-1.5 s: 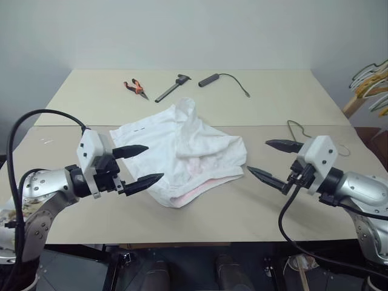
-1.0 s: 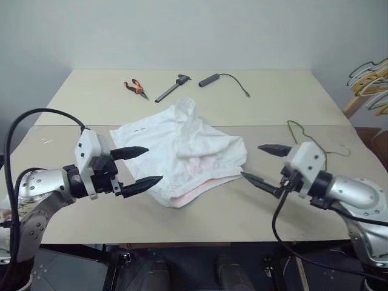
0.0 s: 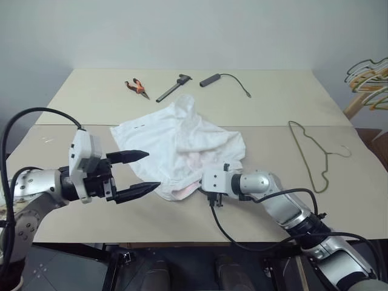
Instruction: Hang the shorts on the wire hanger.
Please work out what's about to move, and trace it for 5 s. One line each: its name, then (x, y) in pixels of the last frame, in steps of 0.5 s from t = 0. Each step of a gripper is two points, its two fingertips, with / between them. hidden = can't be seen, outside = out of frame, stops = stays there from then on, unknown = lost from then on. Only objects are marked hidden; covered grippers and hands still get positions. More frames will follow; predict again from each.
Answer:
white shorts: (179, 147) (189, 147) (198, 147) (203, 147) (204, 147) (205, 147) (206, 144) (187, 155) (191, 144) (189, 115) (183, 147)
green wire hanger: (316, 155) (315, 155) (314, 154) (313, 154) (313, 154) (310, 155) (301, 154) (291, 148) stops
left gripper: (150, 153)/(161, 182) (151, 153)/(163, 182) (153, 153)/(165, 182) (151, 158)/(161, 186) (142, 164)/(147, 190) (156, 155)/(154, 178) (155, 164)/(155, 167) (130, 195)/(130, 198) (153, 142)/(153, 145) (142, 120)/(143, 124) (134, 187)/(135, 192)
right gripper: (199, 181)/(198, 189) (218, 176)/(218, 191) (238, 171)/(237, 194) (245, 169)/(245, 192) (246, 172)/(246, 176) (244, 167)/(244, 171) (245, 167)/(245, 170) (238, 167)/(239, 172) (241, 105)/(241, 109) (247, 72)/(246, 76) (238, 131)/(239, 136)

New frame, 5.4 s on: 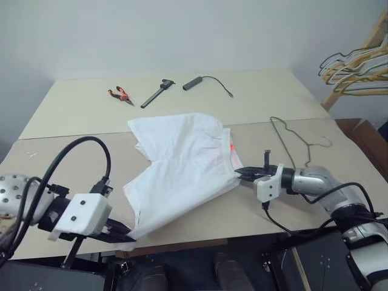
white shorts: (181, 169) (184, 174) (187, 178) (189, 179) (190, 179) (181, 182) (169, 187) (165, 188) (166, 188) (173, 186) (181, 183)
green wire hanger: (298, 147) (302, 148) (305, 150) (307, 151) (316, 140) (257, 118) (239, 117) (232, 118) (223, 118) (216, 141) (217, 144)
left gripper: (135, 233)/(136, 241) (152, 183)/(157, 198) (169, 133)/(177, 156) (184, 129)/(193, 154) (181, 118)/(193, 141) (181, 101)/(193, 117) (194, 129)/(201, 145) (198, 144)/(199, 149) (189, 144)/(190, 147) (178, 149)/(178, 152) (180, 154)/(181, 158)
right gripper: (234, 170)/(237, 176) (266, 169)/(268, 177) (298, 167)/(300, 178) (308, 170)/(309, 173) (305, 176)/(306, 179) (286, 123)/(286, 126) (275, 113)/(275, 116) (271, 113)/(271, 116) (268, 117)/(264, 131) (267, 124)/(261, 151) (250, 147)/(248, 158)

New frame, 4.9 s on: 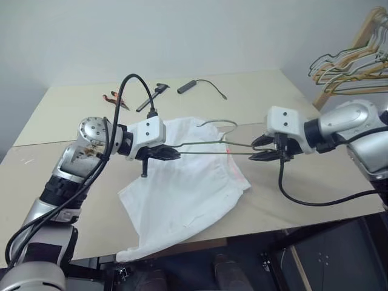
white shorts: (181, 183) (181, 183) (182, 182) (185, 180) (189, 178) (191, 179) (192, 180) (194, 179) (195, 177) (194, 173) (187, 174)
green wire hanger: (217, 144) (215, 144) (274, 155) (280, 162) (285, 167) (275, 163) (262, 158) (253, 152) (250, 139) (238, 120) (215, 113)
left gripper: (180, 154)/(181, 157) (180, 155)/(181, 164) (159, 138)/(165, 165) (161, 147)/(167, 174) (161, 151)/(167, 180) (159, 150)/(165, 178) (156, 150)/(163, 178) (153, 149)/(160, 178) (150, 147)/(157, 176) (144, 123)/(152, 155) (137, 85)/(143, 122)
right gripper: (251, 145)/(249, 158) (247, 156)/(246, 159) (291, 186)/(290, 188) (289, 194)/(289, 197) (291, 201)/(291, 204) (280, 195)/(280, 197) (267, 187)/(267, 189) (259, 179)/(259, 181) (260, 166)/(260, 169) (260, 150)/(260, 152) (244, 142)/(244, 145)

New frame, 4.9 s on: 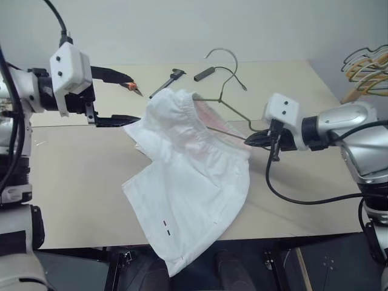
white shorts: (188, 172) (181, 179) (174, 187) (173, 188) (173, 187) (173, 186) (172, 185) (177, 185) (186, 185) (194, 184) (199, 183)
green wire hanger: (216, 112) (209, 121) (202, 130) (198, 130) (197, 127) (194, 122) (191, 119) (186, 122) (178, 130) (177, 135) (181, 144)
left gripper: (134, 81)/(141, 118) (148, 101)/(148, 136) (162, 122)/(155, 153) (160, 137)/(161, 146) (158, 140)/(161, 143) (155, 139)/(158, 143) (153, 138)/(155, 142) (148, 142)/(150, 145) (141, 149)/(143, 153) (140, 155)/(143, 158) (145, 161)/(147, 165)
right gripper: (244, 141)/(244, 144) (243, 147)/(243, 150) (242, 153)/(241, 156) (239, 153)/(238, 156) (256, 136)/(249, 152) (267, 150)/(254, 168) (243, 160)/(226, 172) (230, 154)/(219, 162) (239, 150)/(237, 154) (250, 149)/(250, 151) (250, 145)/(249, 148)

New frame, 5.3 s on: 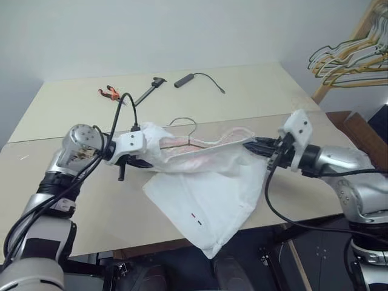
white shorts: (203, 182) (203, 183) (203, 183) (203, 183) (203, 183) (204, 182) (206, 182) (207, 182) (209, 181) (214, 183) (218, 184)
green wire hanger: (189, 149) (192, 147) (194, 145) (195, 146) (197, 146) (203, 143) (207, 143) (210, 142) (219, 147) (228, 149) (231, 145)
left gripper: (152, 163)/(153, 166) (153, 160)/(155, 163) (155, 157)/(157, 160) (154, 156)/(157, 160) (147, 142)/(154, 162) (140, 143)/(142, 166) (144, 148)/(146, 156) (144, 150)/(145, 153) (139, 144)/(140, 147) (140, 147)/(142, 150) (140, 149)/(142, 152)
right gripper: (246, 140)/(242, 144) (221, 130)/(214, 144) (194, 119)/(185, 140) (191, 131)/(186, 140) (191, 137)/(189, 140) (197, 135)/(196, 138) (201, 134)/(200, 137) (203, 134)/(202, 137) (213, 137)/(212, 140) (223, 140)/(222, 142) (226, 136)/(225, 139)

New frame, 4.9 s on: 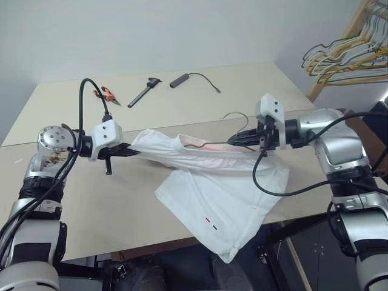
white shorts: (218, 185) (218, 179) (221, 173) (222, 172) (223, 175) (223, 177) (224, 178) (222, 178) (219, 179) (216, 179) (215, 180)
green wire hanger: (233, 149) (226, 132) (230, 121) (232, 123) (231, 141) (232, 136) (233, 131) (229, 130) (226, 132) (222, 135) (220, 139)
left gripper: (139, 149)/(141, 152) (144, 148)/(145, 151) (138, 148)/(140, 151) (141, 140)/(142, 144) (138, 136)/(140, 140) (140, 130)/(140, 147) (141, 124)/(140, 155) (166, 126)/(167, 155) (176, 137)/(180, 151) (177, 144)/(180, 149) (176, 146)/(178, 150)
right gripper: (228, 140)/(227, 142) (218, 122)/(216, 125) (221, 110)/(220, 113) (224, 112)/(222, 115) (226, 132)/(226, 135) (225, 126)/(224, 129) (224, 120)/(223, 123) (221, 120)/(220, 123) (218, 122)/(217, 125) (216, 118)/(214, 126) (249, 97)/(242, 120)

